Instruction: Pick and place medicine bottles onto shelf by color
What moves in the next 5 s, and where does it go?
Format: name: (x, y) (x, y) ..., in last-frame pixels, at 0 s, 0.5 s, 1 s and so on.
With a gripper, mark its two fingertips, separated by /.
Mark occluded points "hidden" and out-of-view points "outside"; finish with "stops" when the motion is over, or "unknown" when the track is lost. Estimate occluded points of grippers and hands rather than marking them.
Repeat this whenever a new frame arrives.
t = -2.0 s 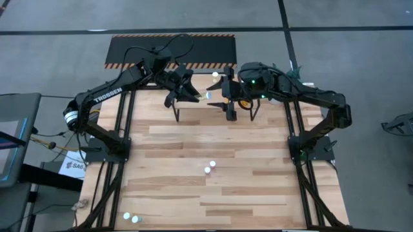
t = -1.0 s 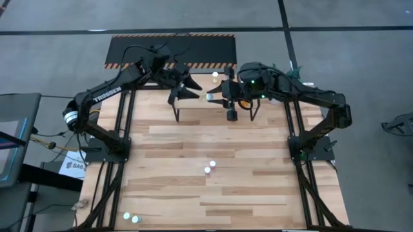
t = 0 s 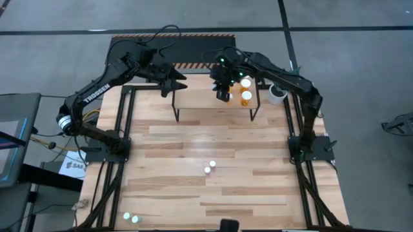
robot's right gripper: (213, 90)/(214, 85) (215, 87)/(216, 82) (214, 87)/(215, 82) (214, 87)/(215, 83) (214, 88)/(215, 83) (214, 88)/(215, 83) (214, 89)/(215, 82) (213, 87)/(214, 80) (221, 92)/(221, 90) (219, 93)/(219, 92) (217, 90)/(217, 90)

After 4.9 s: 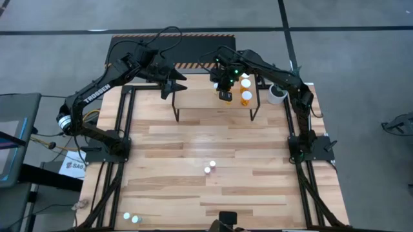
robot's left gripper: (186, 80)/(187, 88) (186, 80)/(187, 88) (186, 80)/(187, 88) (178, 91)/(179, 99) (147, 140)/(145, 147) (137, 196)/(131, 204) (136, 217)/(130, 227) (139, 215)/(134, 224) (142, 213)/(134, 228) (141, 213)/(133, 227) (137, 208)/(128, 222)
robot's right gripper: (217, 90)/(217, 90) (216, 89)/(216, 89) (217, 91)/(217, 90) (219, 89)/(219, 89) (230, 99)/(230, 99) (243, 126)/(243, 125) (252, 142)/(252, 141) (251, 143)/(251, 142) (250, 139)/(249, 139) stops

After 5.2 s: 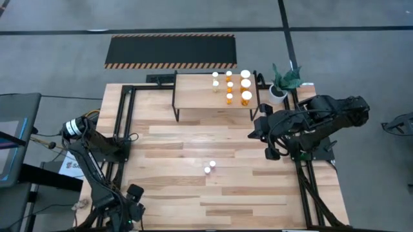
robot's left gripper: (135, 206)/(127, 220) (132, 210)/(123, 224) (133, 208)/(124, 221) (131, 207)/(123, 221) (130, 209)/(124, 220) (129, 213)/(124, 220) (130, 213)/(125, 220) (129, 213)/(125, 219) (129, 213)/(126, 218) (129, 207)/(126, 213) (139, 186)/(138, 191)

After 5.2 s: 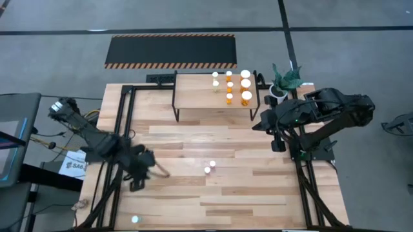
robot's left gripper: (148, 174)/(148, 179) (176, 132)/(178, 136) (190, 99)/(193, 102) (188, 96)/(190, 99) (188, 97)/(190, 100) (187, 95)/(192, 102) (183, 74)/(188, 82) (159, 59)/(165, 68) (158, 75)/(162, 85) stops
robot's right gripper: (253, 130)/(253, 129) (253, 126)/(253, 126) (250, 119)/(250, 119) (247, 117)/(247, 116) (246, 116)/(246, 116) (246, 116)/(246, 116) (239, 117)/(239, 116) (203, 108)/(203, 104) (181, 96)/(185, 86) (185, 101)/(188, 87) (187, 99)/(190, 87)

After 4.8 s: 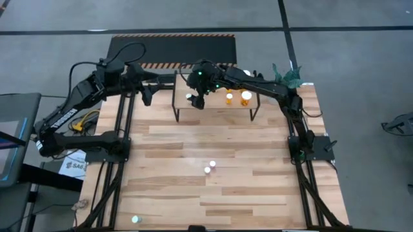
pale yellow bottle with white cap: (188, 99) (188, 99) (188, 99) (188, 99) (191, 97) (194, 95) (197, 93) (204, 94) (211, 96) (216, 98) (216, 98)
robot's right gripper: (187, 99)/(191, 86) (186, 99)/(189, 87) (185, 101)/(187, 90) (186, 101)/(188, 91) (186, 99)/(188, 90) (187, 98)/(189, 93) (191, 95)/(193, 89) (210, 94)/(212, 89) (212, 98)/(214, 93) stops

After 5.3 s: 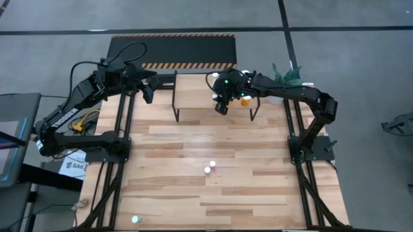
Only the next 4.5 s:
robot's left gripper: (157, 73)/(163, 82) (157, 73)/(163, 82) (157, 73)/(163, 82) (158, 74)/(164, 82) (169, 92)/(170, 102) (193, 133)/(193, 144) (208, 158)/(212, 167) (216, 157)/(218, 168) stops
robot's right gripper: (213, 100)/(215, 95) (214, 100)/(216, 95) (214, 100)/(218, 91) (211, 95)/(215, 85) (231, 129)/(232, 118) (252, 149)/(252, 136) (267, 171)/(264, 159) stops

